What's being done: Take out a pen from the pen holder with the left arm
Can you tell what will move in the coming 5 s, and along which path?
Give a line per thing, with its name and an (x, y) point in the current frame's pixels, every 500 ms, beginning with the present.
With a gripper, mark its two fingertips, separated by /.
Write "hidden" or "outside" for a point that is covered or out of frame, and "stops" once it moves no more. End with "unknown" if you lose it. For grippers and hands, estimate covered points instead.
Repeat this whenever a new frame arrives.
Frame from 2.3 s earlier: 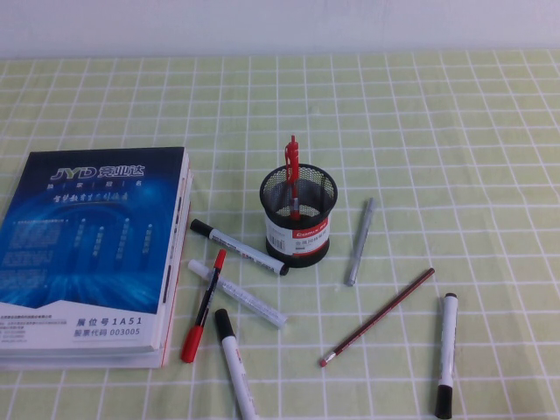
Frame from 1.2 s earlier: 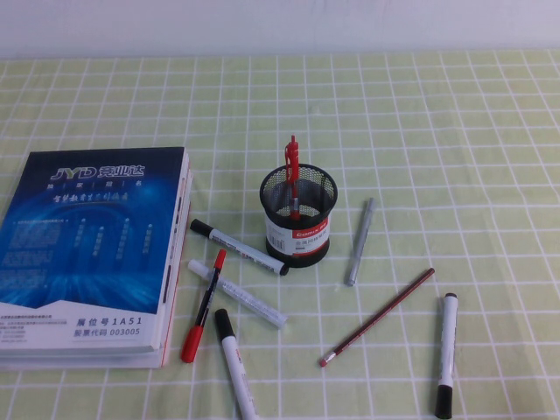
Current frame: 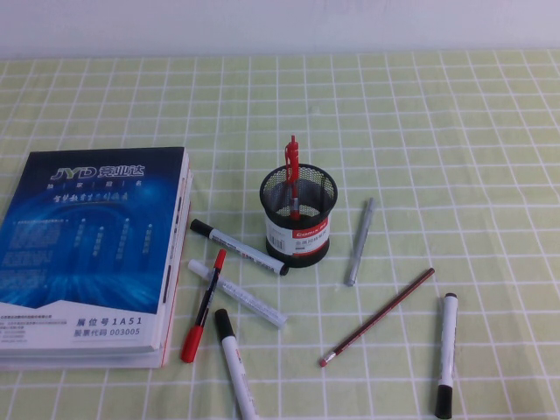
red retractable pen: (294, 190) (294, 190) (294, 190) (294, 190) (294, 190) (294, 190) (294, 190) (294, 190) (293, 190) (287, 187) (247, 186)
black mesh pen holder: (298, 215) (298, 215) (298, 215) (298, 215) (298, 215) (298, 215) (298, 215) (298, 215) (299, 215) (294, 215) (283, 217)
robot's left gripper: outside outside (218, 192)/(218, 192) (242, 187)/(276, 198) (280, 159)/(315, 171) (297, 142)/(331, 153) (280, 141)/(312, 148) (282, 141)/(314, 149) (289, 140)/(316, 146) (297, 143)/(304, 144) (297, 115)/(301, 116)

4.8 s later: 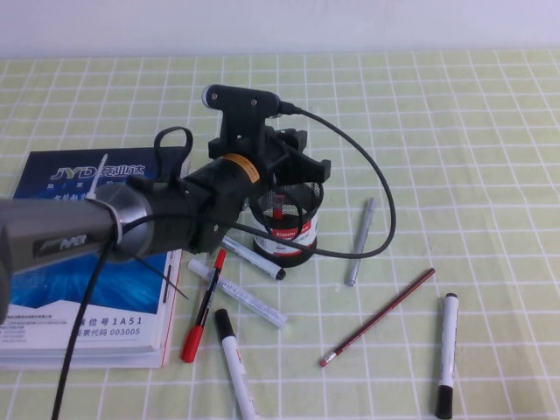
red retractable pen: (279, 185) (200, 188) (156, 294) (287, 295) (347, 275) (349, 283) (340, 282) (348, 307) stops
robot's left gripper: (299, 137)/(302, 138) (240, 111)/(244, 113) (212, 226)/(216, 228) (347, 267)/(351, 270) (394, 251)/(397, 253) (388, 267)/(391, 269) (380, 266)/(383, 269) (372, 251)/(389, 267) (388, 147)/(389, 147) (247, 156)/(248, 156) (155, 250)/(155, 250)

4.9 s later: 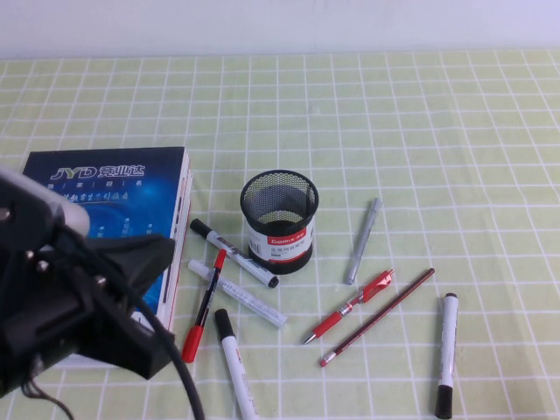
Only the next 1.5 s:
robot's left gripper: (165, 243)/(166, 244) (145, 245)/(145, 245) (12, 274)/(12, 275) outside

